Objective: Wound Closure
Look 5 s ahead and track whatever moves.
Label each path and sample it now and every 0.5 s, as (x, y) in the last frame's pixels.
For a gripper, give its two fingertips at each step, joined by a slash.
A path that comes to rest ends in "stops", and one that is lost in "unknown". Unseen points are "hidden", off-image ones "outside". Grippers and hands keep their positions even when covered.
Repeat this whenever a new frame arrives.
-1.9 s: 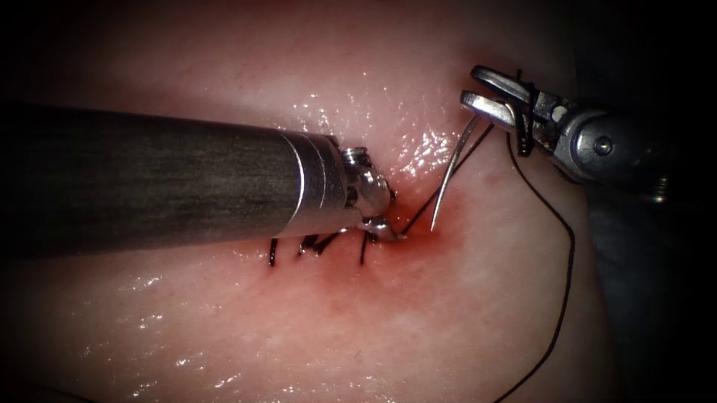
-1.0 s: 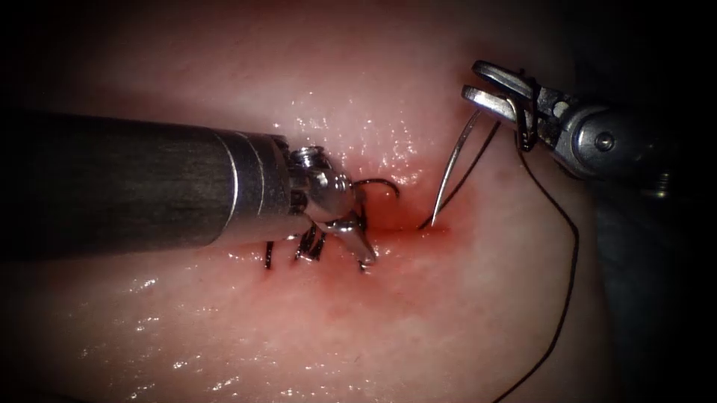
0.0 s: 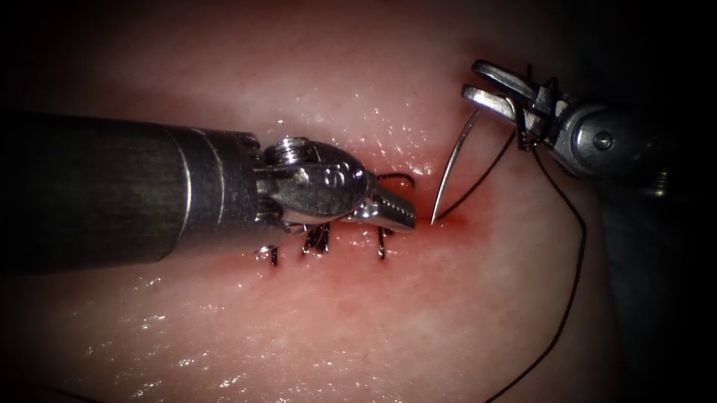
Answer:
curved suture needle: (472, 148) (474, 149) (476, 150) (476, 151) (476, 153) (474, 154) (474, 155) (469, 161) (451, 171) (431, 182) (416, 197)
black suture thread: (542, 214) (543, 214) (544, 214) (544, 212) (542, 211) (539, 211) (535, 212) (531, 214) (524, 217) (517, 219) (513, 221)
left gripper: (413, 227)/(413, 214) (413, 242)/(414, 230) (413, 252)/(415, 241) (416, 240)/(418, 229) (410, 222)/(412, 214) (402, 219)/(403, 211) (392, 223)/(393, 214) (390, 227)/(390, 218) (386, 229)/(386, 220) (382, 231)/(382, 222) (379, 230)/(379, 221)
right gripper: (474, 66)/(464, 92) (477, 67)/(467, 92) (479, 67)/(469, 92) (479, 68)/(469, 94) (479, 70)/(469, 96) (479, 72)/(468, 98) (478, 74)/(467, 99) (472, 81)/(461, 106) (450, 98)/(440, 124) (426, 115)/(416, 139) (410, 129)/(401, 152)

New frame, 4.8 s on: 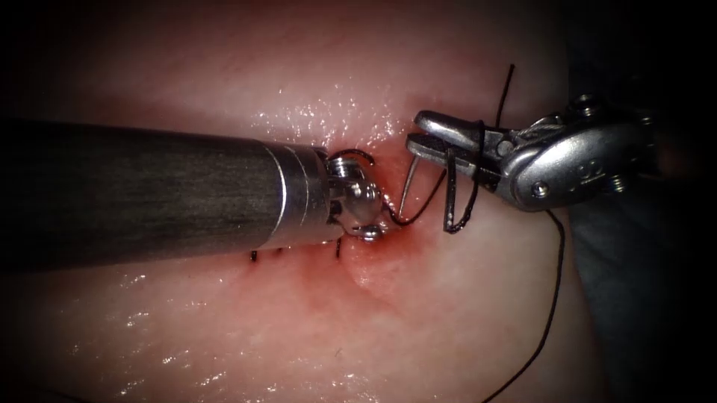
curved suture needle: (422, 188) (407, 209) (395, 227) (400, 226) (401, 221) (397, 217) (404, 216) (410, 215) (417, 213) (425, 208) (436, 206)
black suture thread: (514, 219) (511, 223) (509, 227) (512, 228) (512, 225) (511, 223) (515, 223) (520, 223) (524, 222) (527, 219) (531, 218)
left gripper: (380, 231)/(380, 222) (377, 229)/(377, 220) (374, 228)/(374, 219) (373, 227)/(373, 218) (373, 226)/(373, 217) (372, 227)/(372, 218) (369, 234)/(369, 225) (366, 241)/(366, 231) (365, 248)/(366, 238) (382, 257)/(384, 244) (425, 268)/(426, 251)
right gripper: (417, 119)/(408, 142) (399, 145)/(391, 167) (386, 168)/(378, 189) (396, 172)/(388, 192) (396, 168)/(388, 189) (386, 165)/(379, 187) (390, 166)/(384, 189) (394, 167)/(388, 190) (398, 167)/(392, 190) (404, 161)/(399, 184) (413, 161)/(411, 185)

